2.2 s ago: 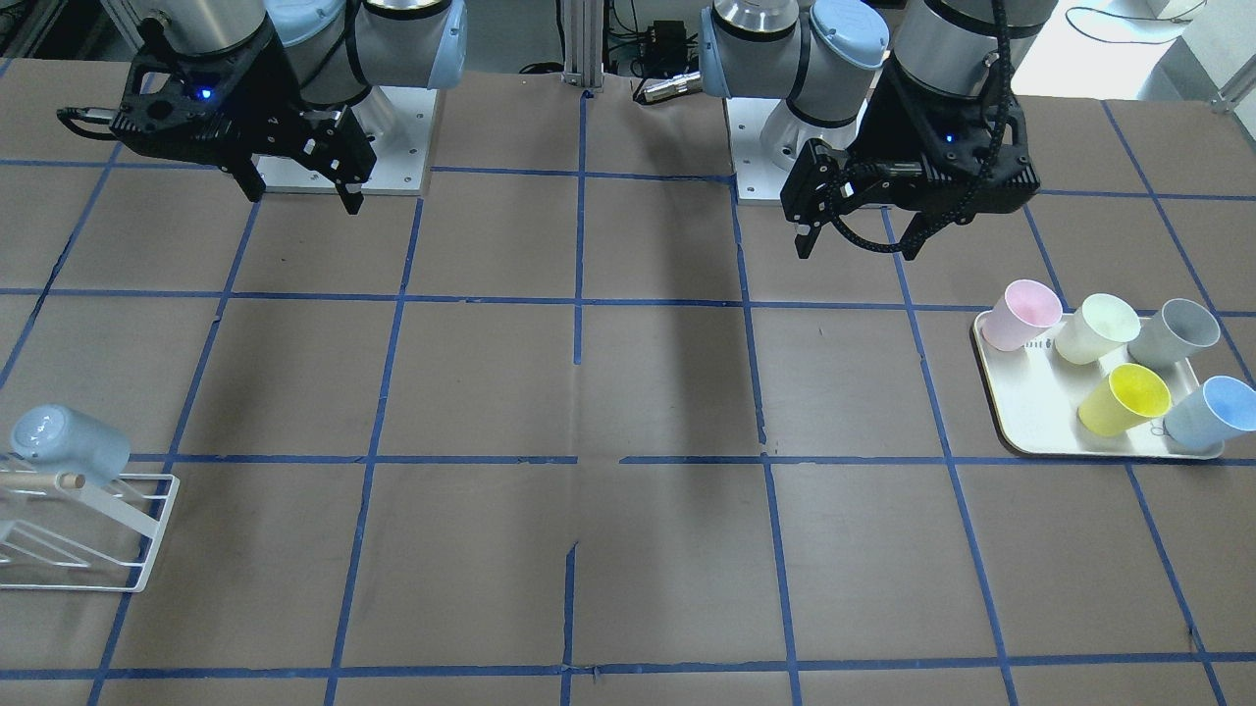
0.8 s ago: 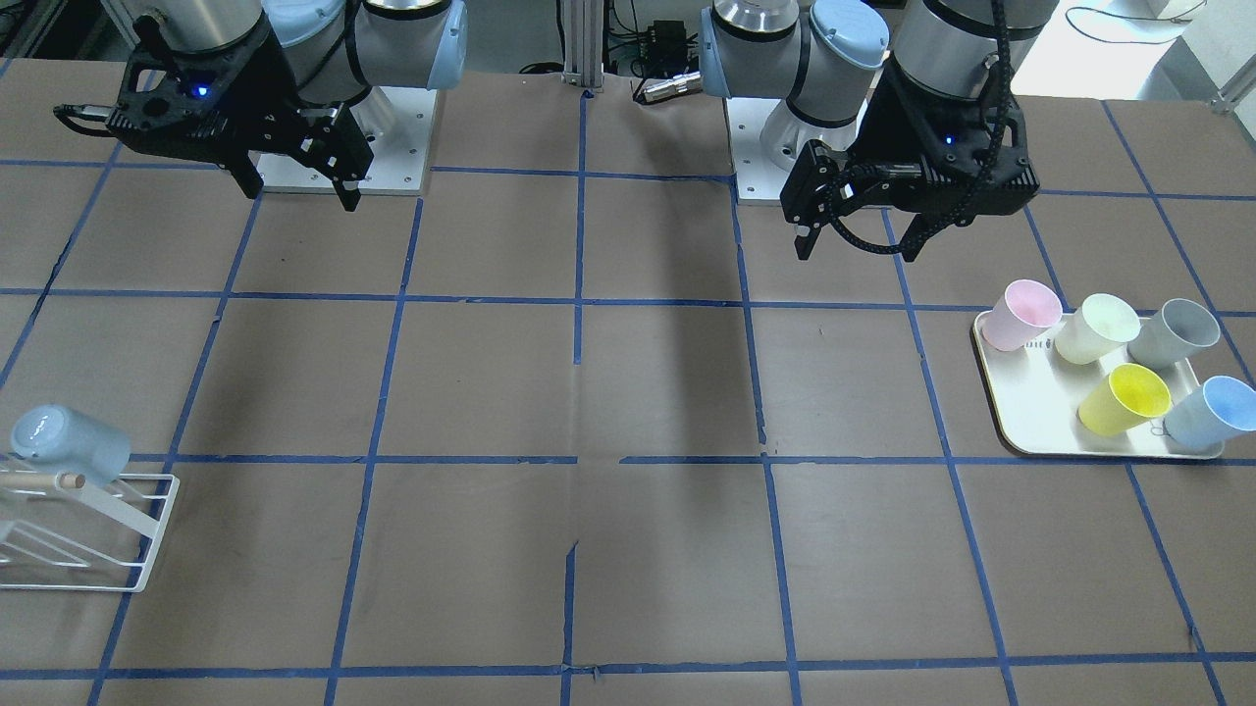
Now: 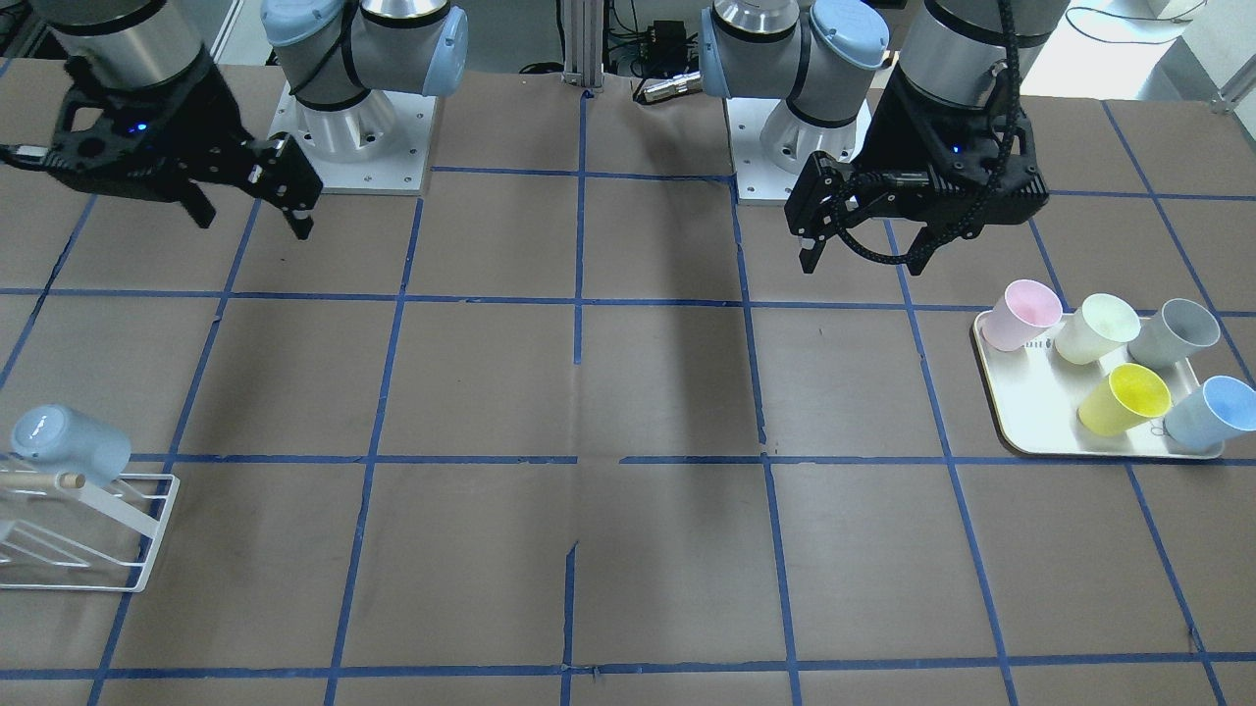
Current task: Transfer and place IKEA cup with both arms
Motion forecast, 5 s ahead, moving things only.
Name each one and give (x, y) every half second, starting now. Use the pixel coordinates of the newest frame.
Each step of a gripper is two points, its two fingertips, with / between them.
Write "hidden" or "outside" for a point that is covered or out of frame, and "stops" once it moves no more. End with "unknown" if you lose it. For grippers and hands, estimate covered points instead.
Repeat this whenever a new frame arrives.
light blue cup: (69, 443) (69, 443) (69, 443) (69, 443) (69, 443) (69, 443) (69, 443) (69, 443) (69, 443) (47, 432) (51, 382)
robot's right gripper: (298, 228)/(207, 216) (174, 263)/(79, 260) (106, 326)/(3, 333) (83, 374)/outside (76, 407)/outside (86, 419)/outside (86, 423)/(2, 430) (83, 424)/(8, 431) (74, 423)/(8, 429) (46, 407)/outside (21, 343)/outside

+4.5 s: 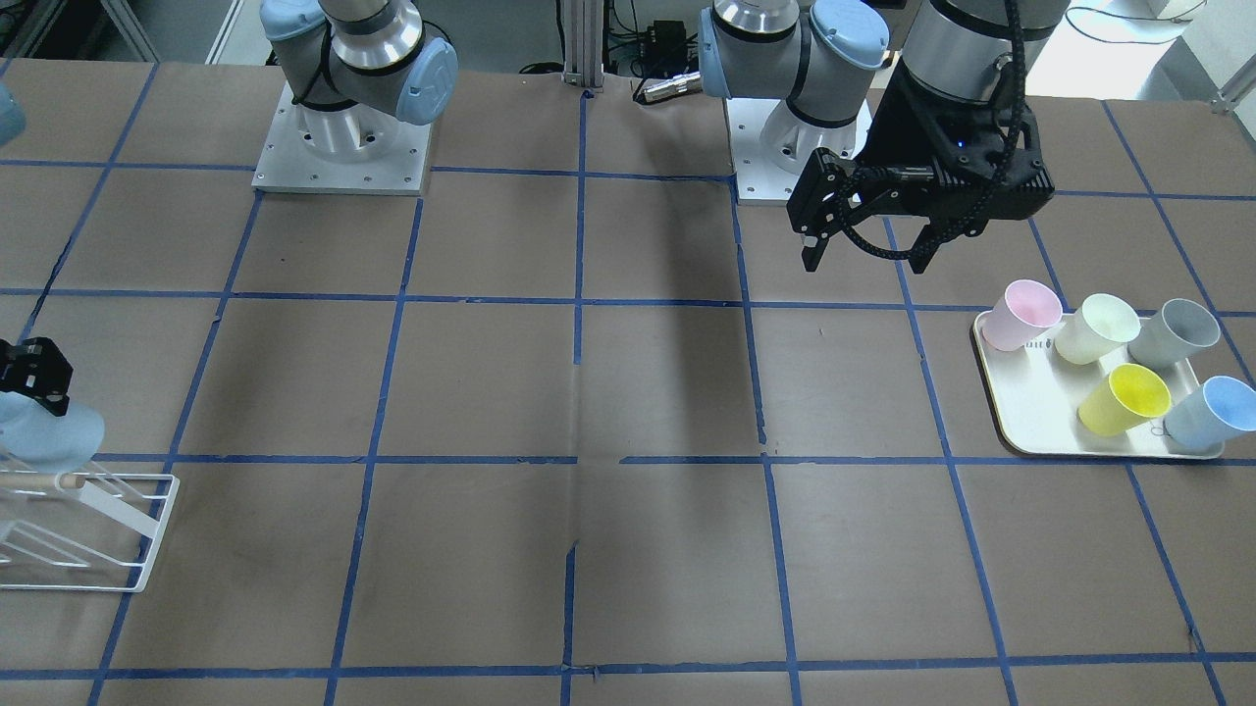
light blue cup: (45, 431) (51, 378) (72, 326) (276, 279) (456, 233) (512, 193) (541, 173) (562, 158) (583, 143) (593, 140) (603, 137)
robot's left gripper: (908, 269)/(811, 266) (908, 269)/(811, 266) (909, 270)/(812, 266) (902, 277)/(811, 261) (847, 262)/(792, 227) (751, 246)/(730, 195) (689, 204)/(672, 135) (655, 164)/(639, 79) (641, 146)/(623, 46) (637, 151)/(621, 52) (616, 130)/(606, 78)
robot's right gripper: (43, 404)/outside (20, 338)/outside (124, 291)/(55, 306) (338, 245)/(297, 287) (430, 190)/(418, 241) (481, 154)/(488, 199) (513, 138)/(520, 182) (528, 123)/(536, 167) (547, 113)/(553, 158) (557, 107)/(561, 153) (578, 99)/(580, 146)

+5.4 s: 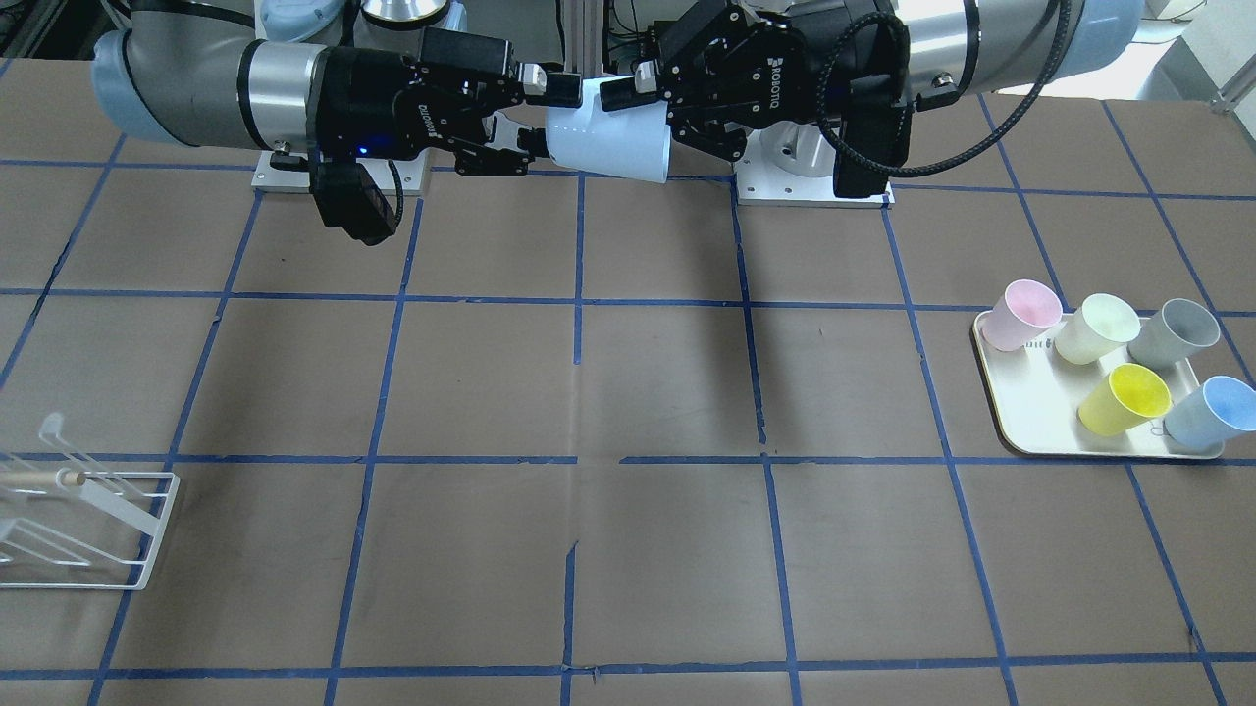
light blue cup: (610, 135) (615, 136) (629, 143) (745, 222) (887, 293) (1040, 361) (1087, 392) (1080, 394) (1061, 387) (1046, 382) (1046, 382)
robot's left gripper: (600, 112)/(595, 89) (599, 97)/(598, 92) (612, 113)/(610, 109) (704, 204)/(701, 202) (868, 314)/(864, 314) (1021, 374)/(1017, 374) (1074, 405)/(1070, 405) (1053, 406)/(1049, 406) (1034, 396)/(1031, 396) (1047, 394)/(1020, 391) (1081, 362)/(1011, 353)
robot's right gripper: (579, 97)/(580, 143) (578, 100)/(579, 145) (536, 108)/(541, 166) (402, 182)/(393, 216) (371, 234)/(326, 234) (381, 244)/(306, 225) (354, 214)/(270, 189) (348, 218)/(264, 191) stops

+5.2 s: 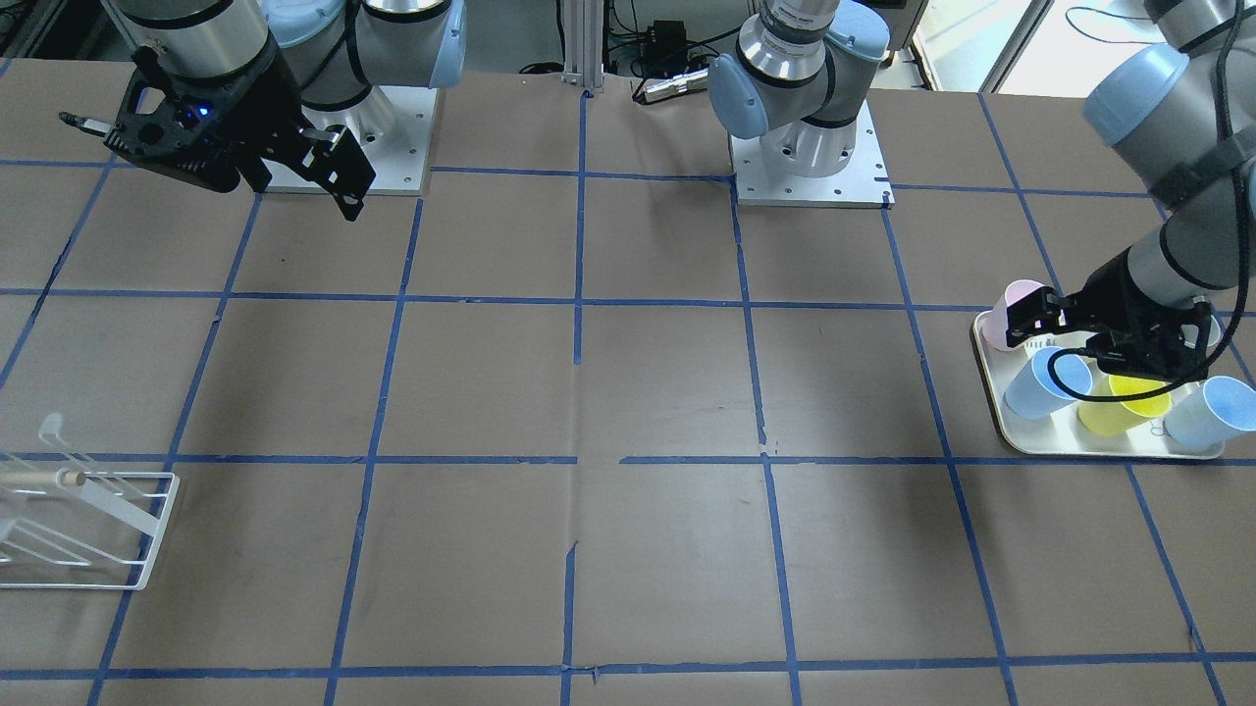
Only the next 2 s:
robot's left gripper: (1081, 346)/(1004, 337) (1012, 305)/(923, 301) (895, 261)/(801, 258) (869, 262)/(773, 256) (868, 262)/(772, 256)

